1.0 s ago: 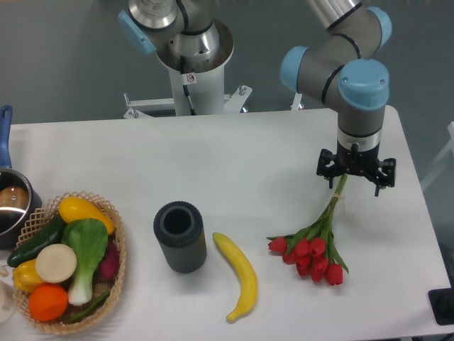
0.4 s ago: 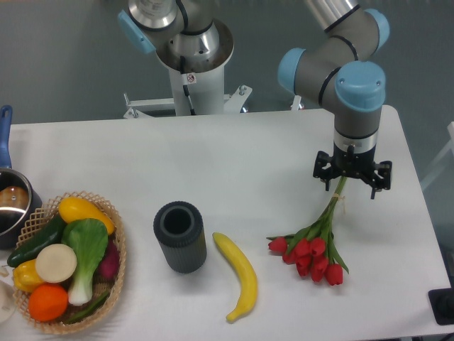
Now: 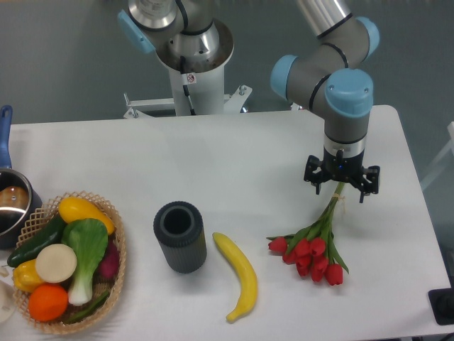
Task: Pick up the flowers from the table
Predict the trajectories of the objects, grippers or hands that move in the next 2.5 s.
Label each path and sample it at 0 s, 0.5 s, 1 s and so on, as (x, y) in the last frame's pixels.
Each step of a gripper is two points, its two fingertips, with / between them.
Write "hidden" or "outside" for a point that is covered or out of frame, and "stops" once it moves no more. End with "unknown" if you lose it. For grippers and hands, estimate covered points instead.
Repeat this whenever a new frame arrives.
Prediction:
bunch of red tulips: (316, 243) (316, 243) (316, 243) (311, 242) (321, 246) (353, 228)
gripper: (360, 198)/(320, 191) (343, 216)/(306, 206) (336, 224)/(300, 212) (325, 224)/(308, 218) (327, 226)/(327, 226) (356, 201)/(356, 201)

